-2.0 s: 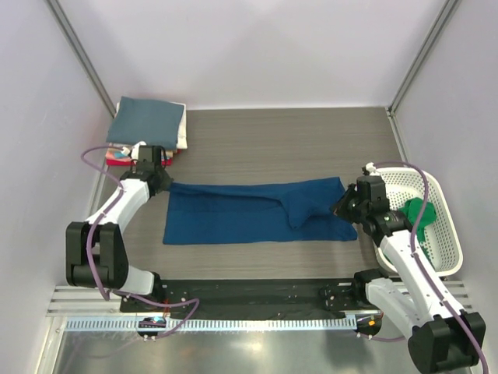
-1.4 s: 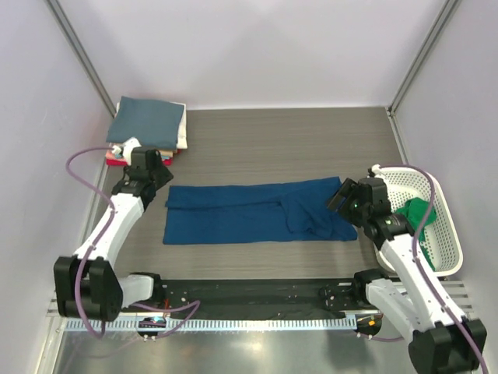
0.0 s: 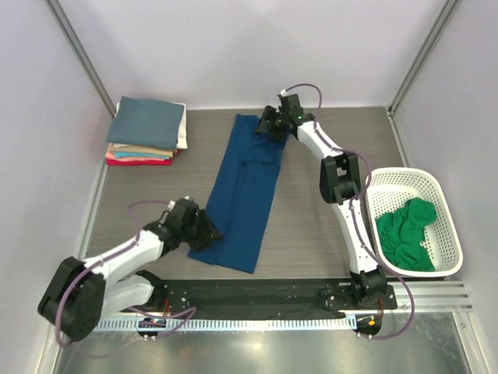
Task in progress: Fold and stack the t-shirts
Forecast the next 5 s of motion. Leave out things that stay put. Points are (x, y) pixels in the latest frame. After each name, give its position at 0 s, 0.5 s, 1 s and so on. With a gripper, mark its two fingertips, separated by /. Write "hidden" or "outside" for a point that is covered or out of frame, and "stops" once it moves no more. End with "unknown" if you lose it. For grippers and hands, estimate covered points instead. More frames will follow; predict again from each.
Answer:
blue t-shirt with cartoon print: (244, 195) (240, 194) (238, 192) (238, 192) (239, 193) (241, 195) (244, 192) (245, 176) (245, 167) stops
robot's left gripper: (214, 244)/(223, 237) (221, 256)/(233, 249) (192, 226)/(210, 218) (190, 252)/(205, 244) (199, 256)/(209, 249) (209, 260)/(209, 260) (219, 262)/(219, 262) (215, 201)/(215, 201) (215, 175)/(215, 175) (214, 166)/(214, 165) (208, 123)/(216, 118)
robot's right gripper: (253, 133)/(265, 138) (238, 130)/(251, 132) (249, 122)/(266, 124) (269, 237)/(287, 239) (259, 261)/(272, 262) (268, 262)/(268, 262) (284, 259)/(284, 259) (288, 198)/(288, 198) (284, 169)/(284, 169) (277, 158)/(277, 158) (273, 117)/(287, 120)

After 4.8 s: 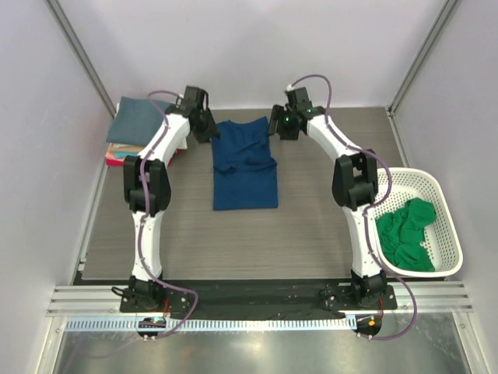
blue t-shirt with cartoon print: (244, 164) (244, 164) (244, 164) (244, 164) (244, 164) (244, 164) (244, 164) (244, 166) (250, 188) (256, 206) (254, 198)
robot's left gripper: (212, 140)/(220, 136) (210, 166)/(218, 162) (222, 200)/(227, 197) (221, 209)/(225, 207) (212, 208)/(222, 204) (210, 210)/(220, 205) (215, 208)/(221, 204) (220, 206)/(220, 206) (231, 230)/(231, 230) (230, 235)/(230, 235) (221, 204)/(221, 204)
robot's right gripper: (268, 133)/(281, 136) (265, 157)/(278, 158) (246, 181)/(258, 180) (239, 140)/(252, 139) (266, 158)/(281, 159) (269, 210)/(280, 213) (270, 204)/(275, 206) (274, 206)/(274, 206) (288, 219)/(288, 219) (298, 231)/(298, 231) (291, 196)/(292, 196)

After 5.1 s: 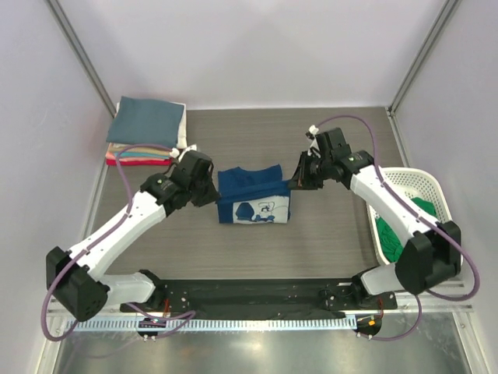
blue t-shirt with cartoon print: (254, 196) (252, 192) (252, 187) (252, 187) (252, 187) (245, 180) (223, 161) (195, 143) (164, 117) (154, 117) (150, 118)
robot's left gripper: (219, 196)/(219, 196) (219, 173)/(219, 173) (212, 156)/(228, 149) (211, 181)/(227, 173) (224, 173)/(233, 167) (234, 171)/(234, 171) (214, 138)/(214, 138) (192, 118)/(192, 118) (157, 81)/(157, 81) (143, 89)/(143, 89) (131, 93)/(131, 93)
robot's right gripper: (290, 187)/(290, 187) (283, 168)/(283, 168) (276, 154)/(295, 159) (282, 191)/(302, 195) (280, 221)/(298, 223) (281, 216)/(298, 218) (292, 214)/(306, 217) stops

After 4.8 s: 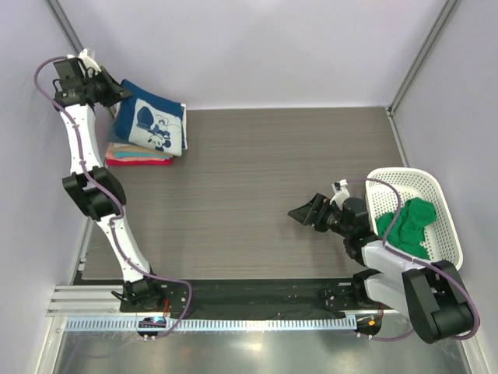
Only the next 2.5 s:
robot's left gripper: (132, 93)/(132, 93) (128, 95)/(128, 95) (120, 98)/(120, 98) (102, 106)/(120, 94) (112, 125)/(135, 111) (132, 206)/(156, 192)

